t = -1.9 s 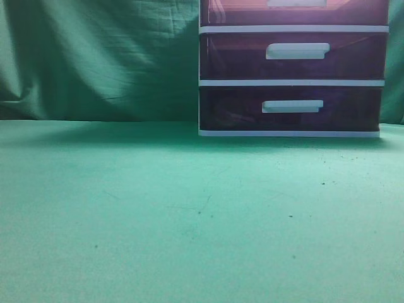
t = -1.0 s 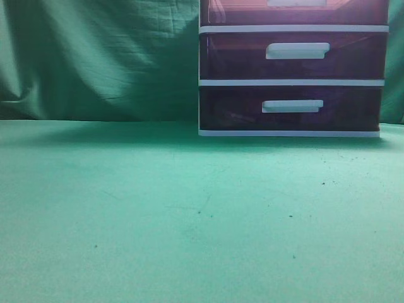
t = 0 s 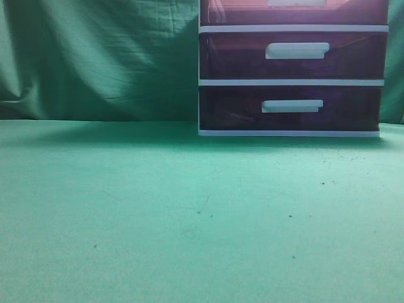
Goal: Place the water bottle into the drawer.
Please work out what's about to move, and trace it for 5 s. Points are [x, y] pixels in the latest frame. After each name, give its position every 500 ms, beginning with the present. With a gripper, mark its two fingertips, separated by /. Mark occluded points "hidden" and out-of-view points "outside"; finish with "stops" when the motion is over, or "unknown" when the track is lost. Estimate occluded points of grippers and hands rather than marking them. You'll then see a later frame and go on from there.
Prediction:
right gripper: outside outside outside outside outside outside outside outside outside [303, 7]/[331, 20] [301, 8]/[325, 30]

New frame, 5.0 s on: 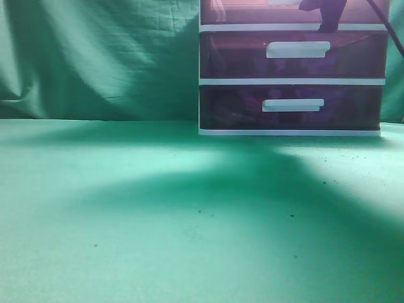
clear water bottle: hidden hidden hidden hidden hidden hidden hidden [230, 6] [289, 7] [292, 6] [288, 6]
right gripper: [300, 8]/[324, 31] [302, 1]/[328, 29] [341, 0]/[361, 16] [353, 0]/[372, 18] [359, 0]/[376, 21] [360, 0]/[377, 22] [360, 0]/[377, 23] [360, 0]/[376, 26] [360, 0]/[376, 27] [352, 0]/[370, 18] [339, 0]/[360, 11]

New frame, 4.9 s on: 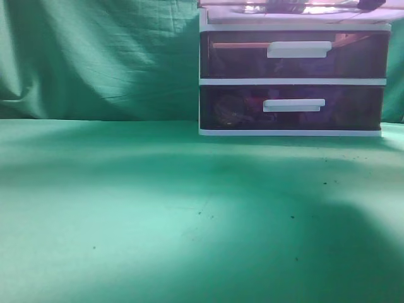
clear water bottle: [290, 5] [276, 10] [270, 14] stops
right gripper: [344, 0]/[364, 9] [313, 1]/[338, 21] [295, 3]/[317, 30] [294, 4]/[309, 24] outside outside outside outside outside outside outside

